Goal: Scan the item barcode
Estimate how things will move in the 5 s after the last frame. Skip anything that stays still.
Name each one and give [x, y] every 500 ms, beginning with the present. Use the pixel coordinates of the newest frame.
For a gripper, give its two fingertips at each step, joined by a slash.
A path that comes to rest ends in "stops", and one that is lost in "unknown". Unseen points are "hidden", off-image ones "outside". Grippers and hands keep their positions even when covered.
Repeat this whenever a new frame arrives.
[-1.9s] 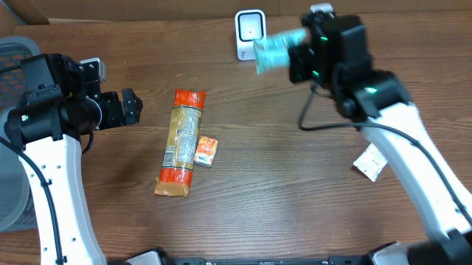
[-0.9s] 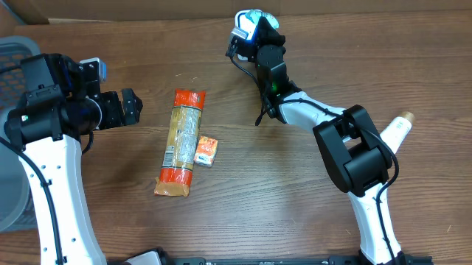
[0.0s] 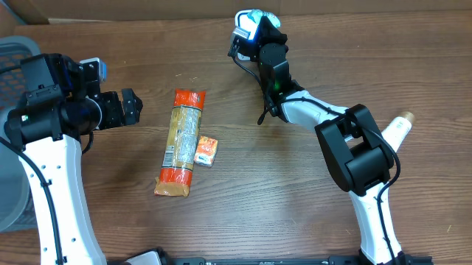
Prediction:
teal packet: [262, 20] [267, 23] [286, 44] [360, 98] [357, 122] stops
small orange packet: [206, 151] [206, 151] [206, 151] [206, 151] [206, 151] [206, 151] [206, 151] [206, 151] [206, 151] [209, 154] [230, 151]
robot's right gripper: [265, 20]/[265, 19] [269, 22]/[269, 22] [307, 46]/[307, 46] [376, 101]/[376, 101] [372, 122]/[388, 129] [355, 104]/[372, 110] [245, 120]/[260, 122] [222, 145]/[235, 146] [215, 151]/[224, 152] [218, 156]/[218, 156] [248, 153]/[248, 153]

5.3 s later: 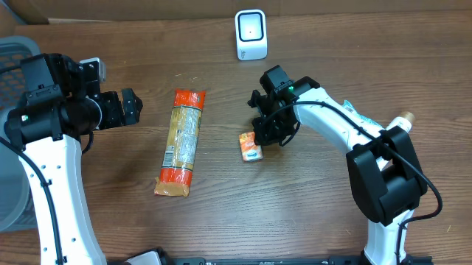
small orange packet: [251, 146] [254, 147] [254, 148] [251, 144] [250, 134] [248, 124] [251, 108] [254, 92] [257, 76] [260, 40] hidden
robot's right gripper: [259, 146]/[263, 144] [263, 144]/[274, 141] [259, 148]/[267, 147] [262, 151]/[262, 151] [259, 142]/[259, 142] [256, 126]/[256, 126] [256, 124]/[256, 124] [268, 109]/[268, 109] [263, 75]/[263, 75] [272, 38]/[272, 38] [260, 8]/[260, 8]

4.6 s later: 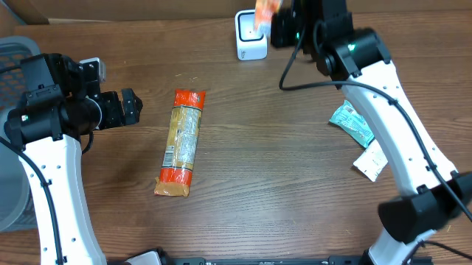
small orange packet: [268, 15] hidden hidden hidden [302, 46] [336, 82] [355, 125] [350, 149] stops
robot's right gripper: [279, 16]/[279, 16] [257, 11]/[257, 11] [259, 19]/[259, 19] [260, 21]/[260, 21] [280, 44]/[280, 44] [358, 86]/[358, 86] [362, 119]/[374, 124] [336, 79]/[356, 86] [211, 101]/[233, 100] [186, 143]/[206, 140] [189, 147]/[199, 145]

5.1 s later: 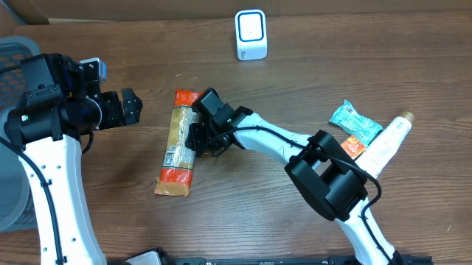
spaghetti pack with orange ends: [181, 143] [187, 146] [240, 139] [251, 139] [251, 139] [255, 139] [271, 138] [262, 147] [262, 150] [263, 150] [254, 154]
robot's right gripper: [191, 146]/[198, 145] [201, 149]/[201, 148] [251, 140]/[252, 140] [265, 144]/[281, 141] [255, 144]/[274, 143] [254, 145]/[261, 146] [270, 145]/[271, 145] [269, 148]/[271, 147] [250, 165]/[273, 153] [262, 148]/[291, 140] [256, 168]/[263, 166]

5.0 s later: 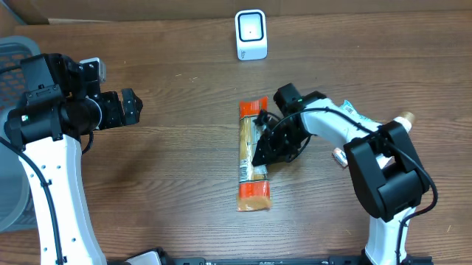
spaghetti pack with orange ends: [254, 154] [247, 151] [271, 121] [277, 101] [275, 52] [260, 15] [247, 3] [240, 9] [235, 16] [234, 18] [239, 19]
robot's right gripper: [256, 168]/[263, 166] [251, 162]/[252, 162] [273, 137]/[274, 137] [279, 115]/[280, 115] [274, 68]/[274, 68] [257, 12]/[258, 12] [260, 10]/[260, 10] [252, 16]/[253, 15] [253, 24]/[253, 24] stops

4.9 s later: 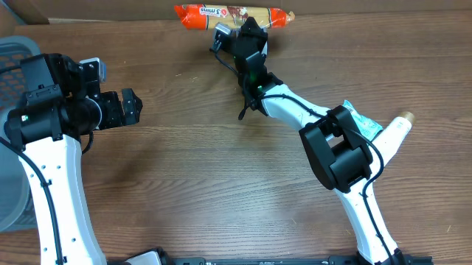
spaghetti pack with orange ends: [233, 17] [261, 29] [351, 70] [378, 118] [380, 129] stops
robot's right gripper: [252, 21]/[252, 20] [273, 42]/[273, 41] [363, 93]/[363, 93] [376, 126]/[381, 130] [357, 120]/[383, 139] [328, 133]/[362, 132] [329, 137]/[363, 135] [329, 138]/[364, 135] [357, 141]/[404, 128] [346, 136]/[392, 119] [344, 144]/[388, 131]

